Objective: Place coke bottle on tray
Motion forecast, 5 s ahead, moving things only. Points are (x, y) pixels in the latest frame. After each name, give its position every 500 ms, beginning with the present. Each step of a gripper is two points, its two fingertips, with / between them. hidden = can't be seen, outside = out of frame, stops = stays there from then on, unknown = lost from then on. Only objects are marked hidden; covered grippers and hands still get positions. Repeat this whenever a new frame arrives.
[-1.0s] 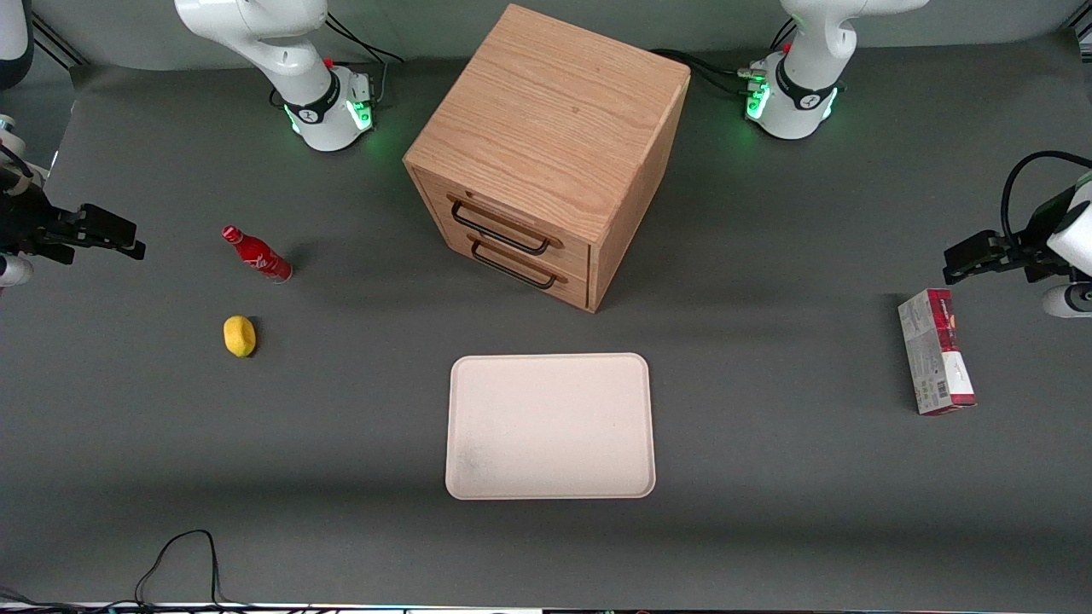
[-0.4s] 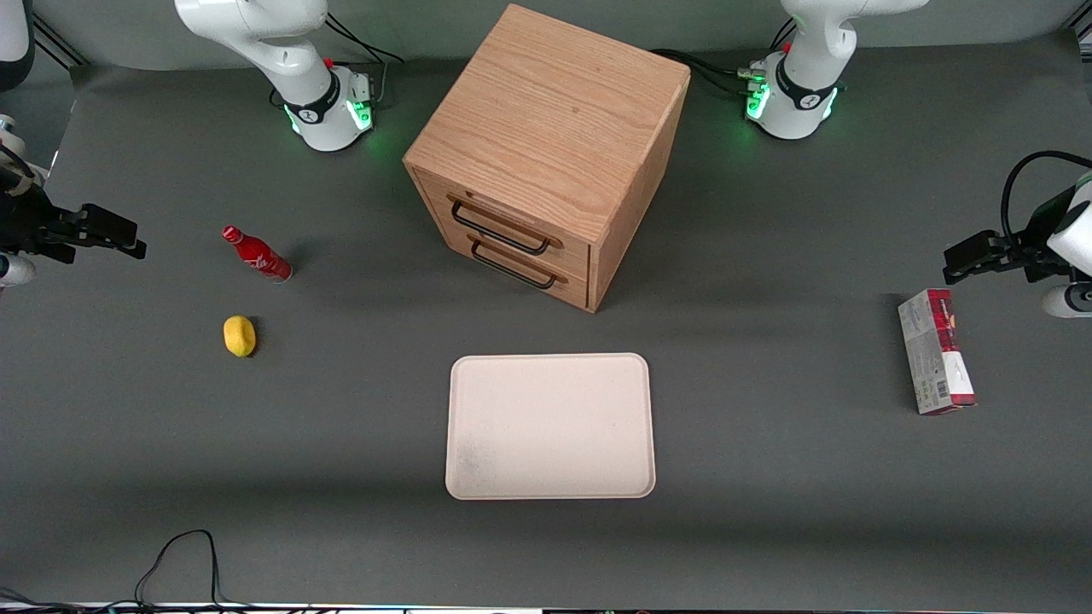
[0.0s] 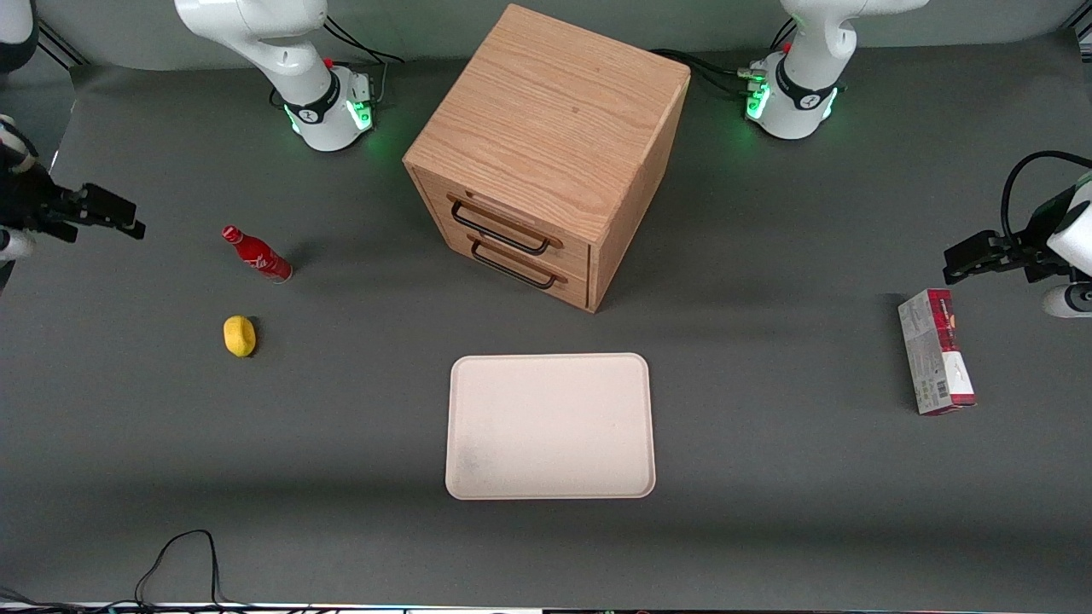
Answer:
red coke bottle: (258, 254) (258, 254) (258, 254) (258, 254) (258, 254) (258, 254) (238, 250) (218, 246) (198, 242) (126, 225) (142, 273)
gripper: (80, 234)/(142, 231) (98, 183)/(155, 179) (120, 178)/(176, 168) (169, 217)/(220, 207) (201, 237)/(246, 229) (213, 244)/(257, 236) (220, 245)/(253, 240) (232, 244)/(247, 242) (164, 229)/(182, 226) (71, 199)/(94, 195) (87, 251)/(111, 245)

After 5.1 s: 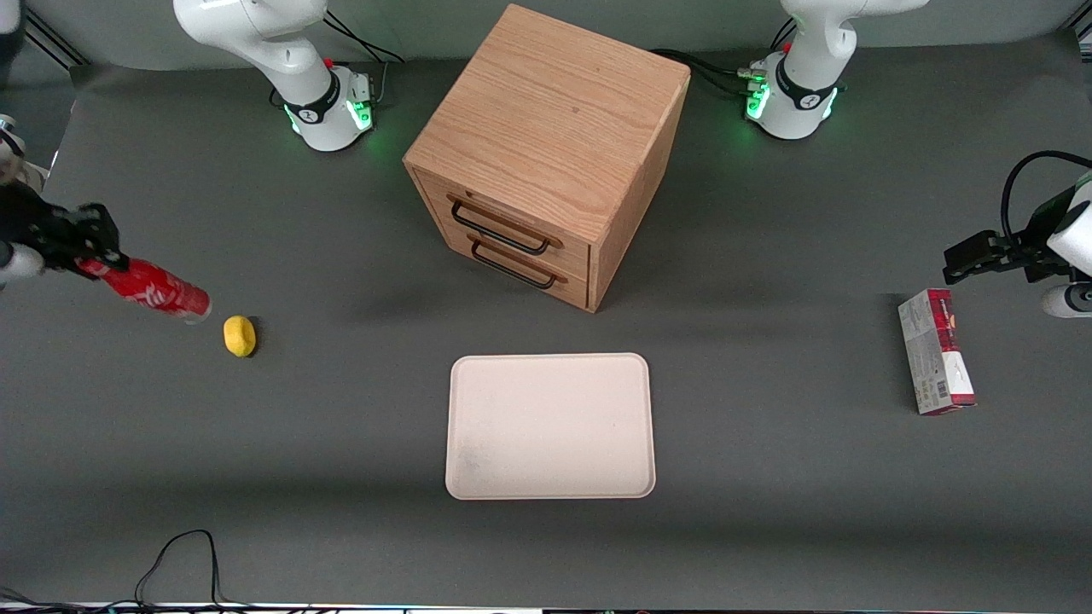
red coke bottle: (150, 287) (297, 319) (415, 352) (434, 385) (453, 417) (467, 442) stops
gripper: (101, 271)/(126, 264) (279, 348)/(300, 336) (398, 333)/(418, 320) (429, 397)/(447, 385) (452, 433)/(468, 423) (456, 435)/(472, 425) (439, 445)/(484, 416) (388, 396)/(445, 362) (277, 339)/(346, 309) (130, 299)/(204, 282) (77, 283)/(150, 274)

